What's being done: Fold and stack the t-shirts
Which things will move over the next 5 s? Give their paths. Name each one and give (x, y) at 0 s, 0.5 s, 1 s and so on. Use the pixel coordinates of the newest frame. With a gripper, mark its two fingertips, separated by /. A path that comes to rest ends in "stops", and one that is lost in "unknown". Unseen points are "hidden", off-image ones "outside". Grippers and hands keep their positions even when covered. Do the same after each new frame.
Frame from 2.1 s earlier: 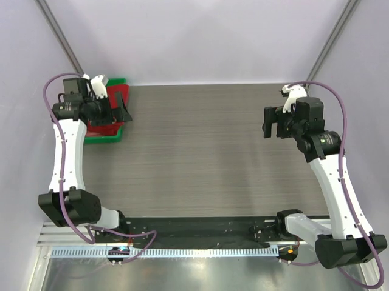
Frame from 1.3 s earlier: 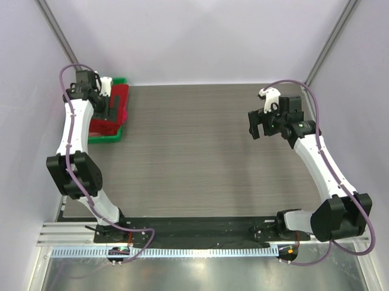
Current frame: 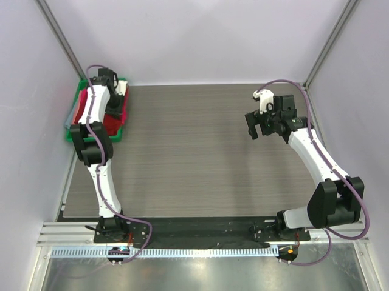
dark red t-shirt: (104, 112) (105, 107) (152, 102) (196, 113) (193, 129) (190, 129) (190, 129) (194, 127) (202, 124) (236, 139) (244, 133)
robot's left gripper: (118, 119)/(119, 119) (105, 81)/(106, 81) (158, 69)/(158, 69) (185, 60)/(185, 60) (170, 98)/(170, 98) (146, 93)/(163, 101) (138, 115)/(156, 122) (137, 120)/(155, 126) (138, 116)/(155, 122) (146, 116)/(161, 123) (191, 141)/(202, 149)
robot's right gripper: (250, 132)/(268, 123) (252, 118)/(272, 110) (257, 108)/(279, 99) (264, 118)/(286, 108) (257, 143)/(273, 129) (230, 157)/(235, 143) (216, 148)/(220, 139) (218, 145)/(219, 143) (219, 111)/(220, 111) (233, 90)/(233, 90) (254, 80)/(254, 80)

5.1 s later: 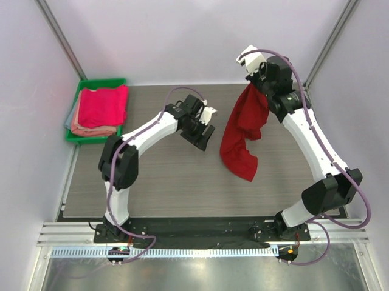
dark red t-shirt: (244, 132) (244, 132) (245, 131) (216, 112) (210, 146) (219, 158) stops
robot's left gripper: (195, 142)/(206, 150) (223, 145)/(233, 153) (220, 155)/(220, 155) (176, 105)/(176, 105) (162, 125)/(163, 125) (165, 123)/(171, 129) (160, 153)/(165, 158) (165, 160)/(168, 164) (167, 165)/(170, 169) (167, 166)/(168, 168) (156, 150)/(156, 150)
robot's right gripper: (260, 74)/(260, 74) (262, 76)/(262, 76) (266, 77)/(266, 77) (273, 81)/(273, 81) (269, 115)/(269, 115) (262, 128)/(262, 128) (265, 124)/(265, 124) (265, 124)/(265, 124) (264, 124)/(264, 124) (264, 126)/(264, 126) (266, 129)/(266, 129)

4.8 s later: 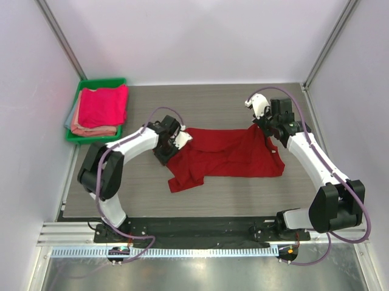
dark red t-shirt: (219, 155) (213, 155) (211, 141) (208, 124) (209, 136) (210, 137) stops
robot's left gripper: (164, 164)/(165, 164) (142, 130)/(142, 130) (133, 78)/(133, 78) (124, 85)/(124, 85) (142, 101)/(142, 101) (148, 103)/(148, 103) (148, 113)/(148, 113) (149, 115)/(150, 115) (152, 115)/(152, 115) stops
robot's right gripper: (264, 126)/(264, 126) (269, 134)/(269, 134) (280, 87)/(280, 87) (283, 95)/(283, 95) (263, 122)/(263, 122) (255, 111)/(262, 106) (257, 150)/(262, 148) (262, 159)/(267, 156) (264, 160)/(269, 158) (262, 156)/(267, 154) (261, 157)/(266, 156)

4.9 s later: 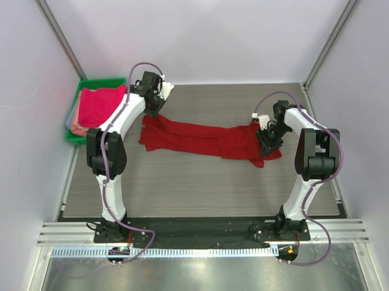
dark red t-shirt: (210, 139) (210, 139) (210, 138) (210, 127) (211, 104) (215, 116) (217, 142) (211, 149) (210, 138) (209, 139) (208, 142)
robot's left gripper: (153, 116)/(154, 116) (153, 116)/(153, 116) (153, 116)/(153, 116) (145, 84)/(145, 84) (110, 62)/(111, 62) (69, 59)/(69, 60) (105, 65)/(106, 65) (149, 95)/(149, 95) (155, 83)/(155, 83) (152, 86)/(152, 86) (148, 90)/(149, 90)
robot's right gripper: (262, 157)/(266, 155) (262, 157)/(264, 156) (263, 152)/(263, 152) (279, 80)/(279, 80) (322, 43)/(322, 43) outside (346, 26)/(346, 26) (284, 89)/(284, 89) (278, 77)/(278, 77) (279, 80)/(279, 80) (273, 97)/(273, 97)

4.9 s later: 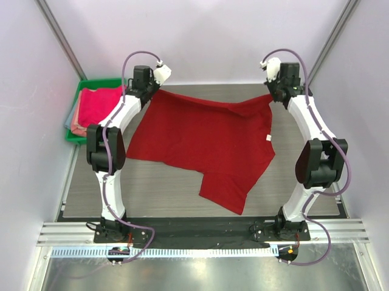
robot's left gripper: (148, 88)/(149, 88) (147, 96)/(147, 96) (146, 102)/(146, 102) (144, 111)/(144, 111) (133, 93)/(140, 99) (140, 100)/(149, 105) (138, 94)/(148, 95) (145, 99)/(153, 100) (149, 103)/(155, 103) (153, 102)/(153, 102) (152, 94)/(152, 94)
robot's right gripper: (276, 93)/(276, 93) (272, 100)/(272, 100) (268, 109)/(268, 109) (264, 123)/(264, 123) (259, 112)/(267, 110) (271, 110)/(278, 109) (263, 112)/(270, 112) (264, 116)/(271, 116) (263, 118)/(270, 118) (266, 117)/(267, 117) (270, 104)/(270, 104)

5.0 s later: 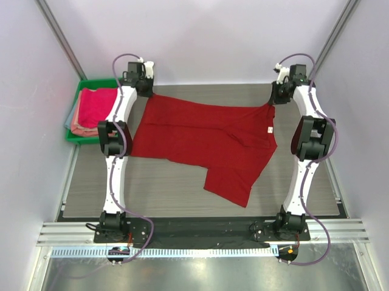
dark red t-shirt: (208, 140) (222, 104) (223, 106) (224, 148) (216, 164) (215, 144) (215, 140) stops
robot's left gripper: (152, 94)/(152, 94) (143, 58)/(143, 58) (121, 60)/(122, 60) (122, 83)/(123, 83) (152, 123)/(152, 123) (153, 104)/(153, 104) (143, 97)/(148, 97) (149, 113)/(150, 114) (152, 120)/(155, 121) (152, 121)/(153, 121) (150, 122)/(151, 122)
robot's right gripper: (270, 103)/(270, 103) (289, 70)/(289, 70) (320, 73)/(320, 73) (321, 78)/(321, 78) (273, 123)/(273, 123) (271, 104)/(272, 104) (278, 95)/(286, 93) (265, 120)/(270, 117) (265, 130)/(270, 127) stops

